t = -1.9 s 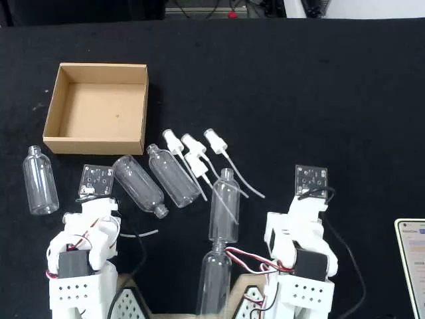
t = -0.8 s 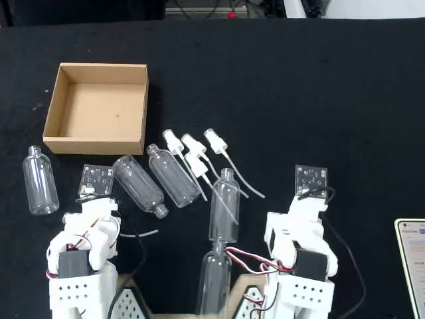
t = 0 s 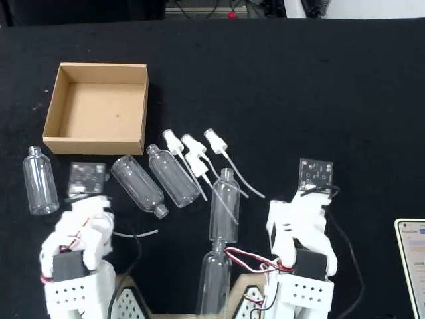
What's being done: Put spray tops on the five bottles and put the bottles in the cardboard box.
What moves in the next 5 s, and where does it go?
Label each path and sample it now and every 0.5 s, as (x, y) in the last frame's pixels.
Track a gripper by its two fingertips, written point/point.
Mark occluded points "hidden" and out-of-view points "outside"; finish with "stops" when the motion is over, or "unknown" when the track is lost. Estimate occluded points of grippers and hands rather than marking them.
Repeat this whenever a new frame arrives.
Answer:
left gripper: (90, 196)/(97, 197) (42, 182)/(55, 180) (7, 149)/(37, 179) (6, 161)/(45, 167) (9, 171)/(58, 157) (16, 175)/(58, 163) (7, 199)/(30, 187) (0, 218)/(7, 206) (0, 214)/(3, 201) outside outside
right gripper: (303, 193)/(310, 193) (294, 177)/(305, 176) (297, 160)/(317, 155) (229, 171)/(249, 158) (201, 195)/(216, 177) (201, 197)/(216, 178) (158, 215)/(169, 195) (114, 230)/(120, 209) (89, 227)/(95, 207) (87, 228)/(94, 208) (85, 229)/(91, 211)

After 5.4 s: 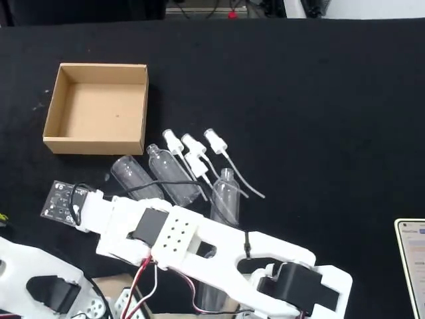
clear plastic bottle: hidden hidden hidden hidden hidden hidden hidden hidden (23, 191) (68, 168) (143, 130)
white spray top: (101, 227) (101, 227) hidden hidden hidden hidden hidden (74, 169) (130, 129) (178, 79) (211, 29)
left gripper: (0, 230)/(8, 219) outside outside outside outside outside outside outside (9, 167)/(42, 169) (55, 145)/(90, 147) (132, 108)/(169, 110)
right gripper: (84, 230)/(89, 214) (84, 231)/(89, 216) (82, 227)/(87, 213) (73, 219)/(78, 205) (63, 212)/(68, 197) (62, 199)/(68, 185) (63, 186)/(70, 172) (64, 173)/(73, 159) (118, 134)/(135, 120) (165, 78)/(190, 68) (199, 16)/(229, 12)

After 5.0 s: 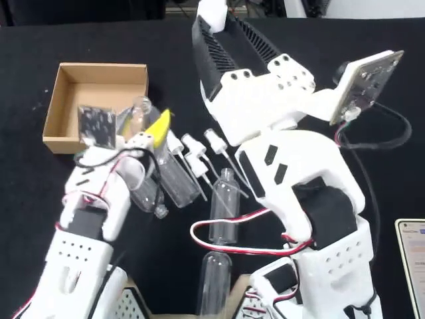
clear plastic bottle: (143, 130) (171, 142) (174, 144) (177, 148) (179, 153) (180, 154) (182, 156) (181, 157) stops
white spray top: (211, 29) (205, 31) (189, 36) (177, 45) (176, 61) (184, 83) (195, 108) (192, 108) (191, 117) (189, 127) (186, 131)
left gripper: (132, 108)/(169, 110) (161, 116)/(195, 125) (165, 118)/(198, 131) (171, 122)/(201, 141) (177, 128)/(204, 150) (179, 128)/(205, 152) (181, 129)/(207, 154) (180, 131)/(206, 155) (180, 133)/(206, 155) (179, 133)/(207, 153) (178, 134)/(207, 151)
right gripper: (199, 16)/(229, 12) (193, 17)/(221, 12) (176, 25)/(203, 18) (165, 38)/(190, 31) (165, 59)/(189, 52) (174, 83)/(197, 75) (185, 109)/(208, 100) (182, 108)/(204, 99) (182, 118)/(203, 110) (180, 128)/(201, 120) (176, 133)/(196, 122)

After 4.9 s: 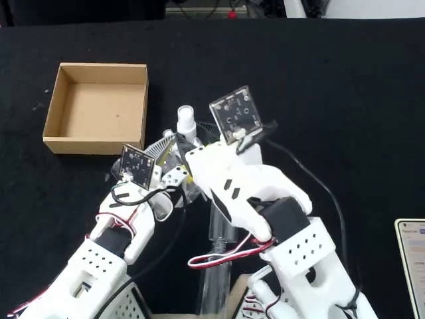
clear plastic bottle: (181, 159) (181, 159) (181, 159) (181, 159) (181, 159) (181, 160) (181, 160) (178, 159) (165, 146) (140, 128) (91, 98)
white spray top: (186, 130) (184, 132) (185, 132) (182, 132) (179, 134) (178, 135) (178, 136) (175, 135) (159, 120) (128, 102) (71, 74)
left gripper: (178, 134)/(207, 152) (178, 134)/(207, 151) (178, 133)/(209, 147) (178, 134)/(208, 151) (177, 136)/(206, 154) (177, 137)/(206, 156) (177, 138)/(206, 156) (172, 136)/(202, 153) (152, 123)/(185, 130) (117, 106)/(154, 103) (63, 78)/(99, 70)
right gripper: (177, 132)/(197, 122) (175, 134)/(194, 123) (179, 139)/(209, 129) (180, 113)/(196, 107) (174, 102)/(181, 98) (167, 108)/(173, 103) (170, 119)/(177, 114) (179, 124)/(186, 119) (211, 123)/(218, 119) (236, 123)/(243, 120) (234, 129)/(241, 126)

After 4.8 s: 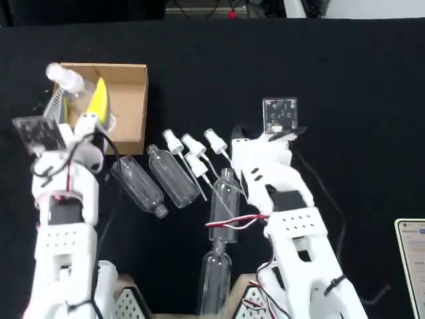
clear plastic bottle: (94, 108) (86, 84) (78, 78) (76, 80) (73, 80) (69, 78) (68, 78) (70, 79) stops
white spray top: (72, 84) (70, 57) (64, 50) (63, 55) (58, 56) (53, 55) (52, 55) (57, 57) (60, 58) stops
left gripper: (62, 86)/(101, 77) (63, 65)/(96, 59) (58, 60)/(87, 54) (55, 61)/(83, 54) (51, 60)/(80, 52) (49, 59)/(78, 49) (48, 59)/(78, 50) (48, 60)/(85, 51) (46, 62)/(88, 53) (43, 65)/(86, 57) (38, 73)/(84, 65)

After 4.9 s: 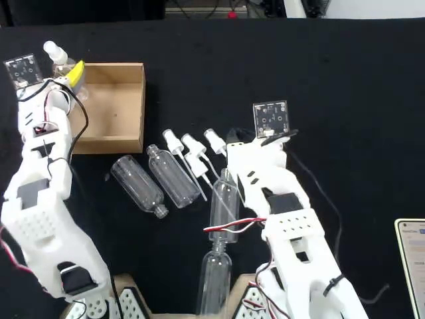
clear plastic bottle: (139, 186) (139, 186) (139, 186) (139, 186) (139, 186) (130, 195) (117, 206) (104, 218) (103, 221) (104, 219) (101, 213)
left gripper: (39, 68)/(83, 60) (37, 93)/(88, 84) (61, 138)/(116, 147) (92, 162)/(136, 169) (123, 187)/(157, 191) (123, 190)/(157, 195) (115, 191)/(150, 196) (108, 191)/(142, 198) (92, 191)/(131, 195) (73, 218)/(109, 240) (69, 215)/(94, 241)

